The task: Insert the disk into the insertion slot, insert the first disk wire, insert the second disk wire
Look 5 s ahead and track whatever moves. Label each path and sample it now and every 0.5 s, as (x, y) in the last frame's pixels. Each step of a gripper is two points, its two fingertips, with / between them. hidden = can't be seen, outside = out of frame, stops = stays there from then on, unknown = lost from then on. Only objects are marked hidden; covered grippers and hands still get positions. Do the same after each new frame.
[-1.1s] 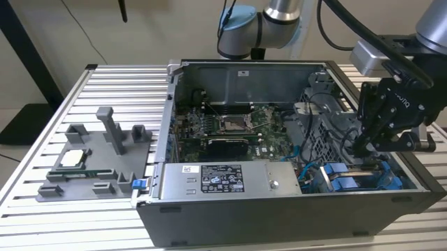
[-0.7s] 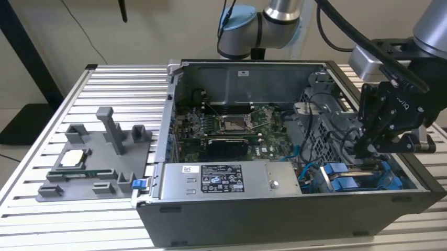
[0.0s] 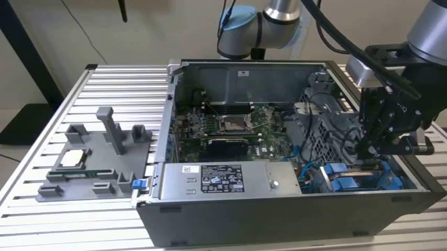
gripper: (362, 153)/(362, 153) (361, 156)/(361, 156) (361, 157)/(361, 157) (361, 159)/(361, 159) (362, 159)/(362, 159) (361, 160)/(361, 160) (361, 160)/(361, 160) (360, 160)/(360, 160) (359, 160)/(359, 160) (359, 161)/(359, 161) (352, 137)/(375, 178)

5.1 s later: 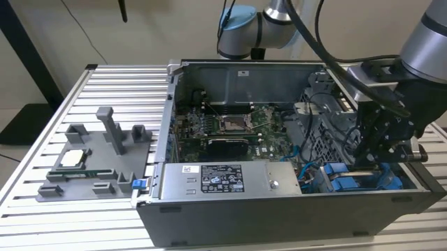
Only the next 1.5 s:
gripper: (353, 135)/(377, 177) (359, 126)/(385, 168) (366, 114)/(395, 157) (370, 109)/(400, 151)

